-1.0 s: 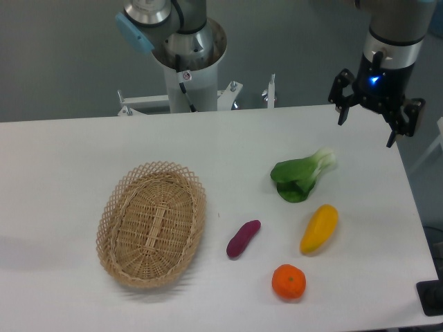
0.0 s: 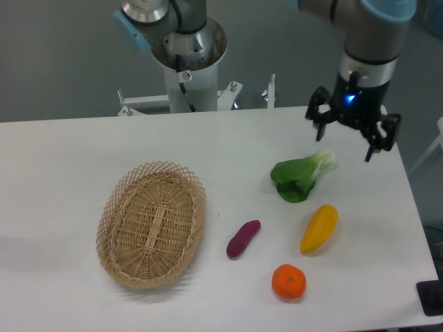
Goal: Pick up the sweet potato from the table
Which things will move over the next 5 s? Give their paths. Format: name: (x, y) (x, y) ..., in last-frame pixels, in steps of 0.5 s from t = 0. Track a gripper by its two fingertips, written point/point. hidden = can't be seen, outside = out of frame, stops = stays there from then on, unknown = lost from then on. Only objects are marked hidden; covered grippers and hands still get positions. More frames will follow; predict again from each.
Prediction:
purple sweet potato: (243, 239) (243, 239) (243, 239) (243, 239) (243, 239) (243, 239) (243, 239) (242, 239) (244, 240) (253, 229) (268, 203)
gripper: (365, 158)/(320, 139) (323, 190)/(277, 176) (276, 220)/(234, 207) (261, 232)/(227, 212) (260, 239)/(228, 219) (258, 239)/(227, 219) (256, 240)/(229, 223) (250, 238)/(237, 229) (251, 237)/(241, 231) (264, 229)/(253, 222) (278, 198)/(266, 190)

